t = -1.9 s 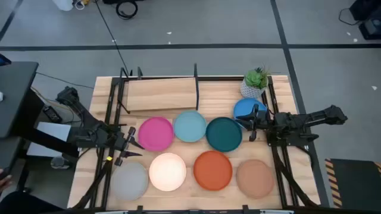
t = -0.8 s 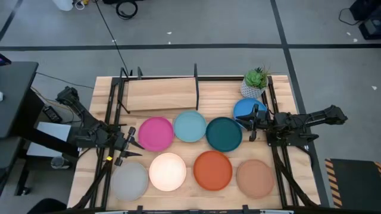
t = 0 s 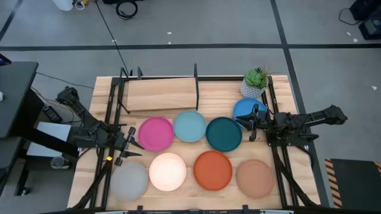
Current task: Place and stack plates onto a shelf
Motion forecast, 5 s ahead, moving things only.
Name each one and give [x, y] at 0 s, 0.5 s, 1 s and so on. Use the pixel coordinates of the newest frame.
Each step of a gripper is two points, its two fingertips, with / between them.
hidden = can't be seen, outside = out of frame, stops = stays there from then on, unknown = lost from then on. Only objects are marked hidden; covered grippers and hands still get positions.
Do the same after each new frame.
bright blue plate: [250, 114] [250, 114] [250, 114] [250, 114] [250, 114] [250, 114] [250, 114] [250, 114] [250, 114] [250, 112] [227, 114]
robot's left gripper: [145, 150]/[142, 155] [143, 148]/[140, 153] [141, 147]/[138, 152] [134, 155]/[130, 160] [139, 136]/[137, 142] [139, 140]/[138, 147] [144, 142]/[143, 148] [148, 127]/[149, 133] [148, 120]/[150, 126] stops
robot's right gripper: [235, 119]/[236, 117] [235, 119]/[236, 117] [235, 119]/[236, 117] [241, 112]/[241, 110] [231, 122]/[231, 120] [232, 120]/[233, 119] [246, 131]/[247, 127] [249, 131]/[250, 126] [248, 130]/[248, 129] [247, 127]/[247, 126] [226, 132]/[226, 132]

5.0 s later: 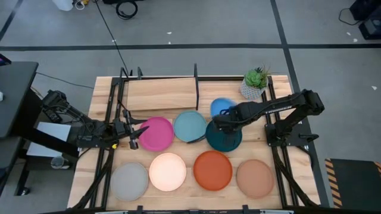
bright blue plate: [227, 114] [204, 116] [181, 118] [175, 106] [175, 97] [178, 93] stops
robot's right gripper: [226, 132]/[226, 132] [208, 146]/[208, 146] [194, 134]/[193, 134] [188, 116]/[188, 116] [187, 110]/[186, 109] [190, 106]/[190, 105] [191, 105]/[190, 105] [191, 105]/[190, 103] [197, 126]/[196, 124] [206, 142]/[207, 135] [210, 146]/[213, 138]

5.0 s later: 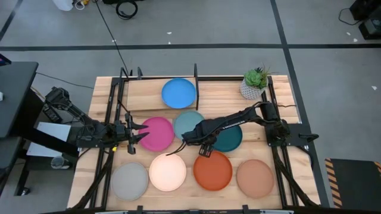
dark teal plate: [224, 134] [226, 134] [220, 124] [218, 121] [214, 122] [205, 128] [196, 133] [189, 129] [181, 123] [173, 117] [174, 108]
pale turquoise plate: [190, 126] [190, 126] [186, 126] [182, 126] stops
magenta plate: [156, 134] [156, 134] [152, 134] [148, 134] stops
robot's right gripper: [210, 146]/[213, 138] [209, 143]/[211, 139] [213, 138]/[213, 138] [214, 136]/[214, 136] [215, 138]/[215, 138] [216, 145]/[216, 145] [210, 148]/[210, 148] [202, 147]/[202, 147] [195, 138]/[195, 138] [190, 127]/[190, 127] [189, 115]/[189, 115]

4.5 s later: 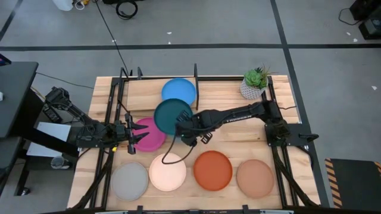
dark teal plate: [173, 117] [174, 108] [174, 99] [174, 90] [177, 91] stops
robot's left gripper: [149, 127]/[150, 132] [149, 127]/[150, 132] [149, 127]/[150, 132] [149, 127]/[150, 132] [149, 127]/[150, 132] [149, 127]/[150, 132] [149, 127]/[150, 132] [150, 129]/[151, 135] [152, 125]/[153, 130] [156, 125]/[157, 130] [164, 124]/[165, 129]
robot's right gripper: [190, 127]/[190, 127] [189, 115]/[189, 115] [188, 107]/[188, 107] [188, 100]/[188, 100] [190, 101]/[190, 101] [191, 101]/[191, 100] [190, 101]/[188, 98] [191, 118]/[189, 115] [187, 126]/[186, 123] [190, 124]/[190, 121] [194, 118]/[194, 116]

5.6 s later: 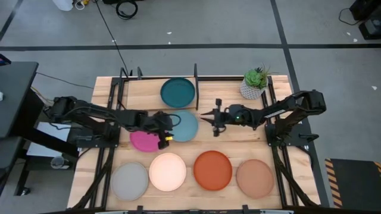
pale turquoise plate: [182, 126] [182, 126] [182, 126] [181, 125] [181, 127] [181, 126] [168, 117] [153, 110] [145, 103] [142, 97] [142, 94]
robot's left gripper: [173, 130]/[174, 135] [180, 137]/[180, 142] [181, 138]/[181, 143] [178, 140]/[178, 143] [180, 141]/[180, 142] [183, 144]/[183, 144] [167, 135]/[167, 135] [155, 124]/[155, 124] [149, 116]/[149, 116] [147, 109]/[147, 109] [149, 106]/[149, 106]
robot's right gripper: [200, 118]/[200, 115] [208, 121]/[209, 118] stops

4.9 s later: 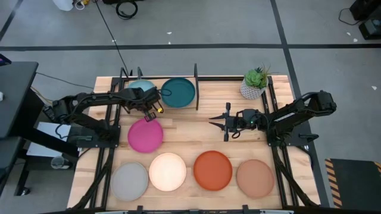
magenta plate: [145, 136] [145, 136] [145, 136] [145, 136] [145, 136] [145, 135] [143, 134] [155, 120] [167, 106] [177, 93] [177, 89]
robot's left gripper: [148, 105]/[148, 106] [149, 105]/[149, 106] [149, 102]/[151, 105] [166, 115]/[168, 121] [167, 136]/[170, 140] [159, 139]/[163, 143] [158, 141]/[159, 143] [171, 141]/[171, 141] [176, 125]/[177, 125] [173, 109]/[173, 110] [174, 103]/[174, 103]

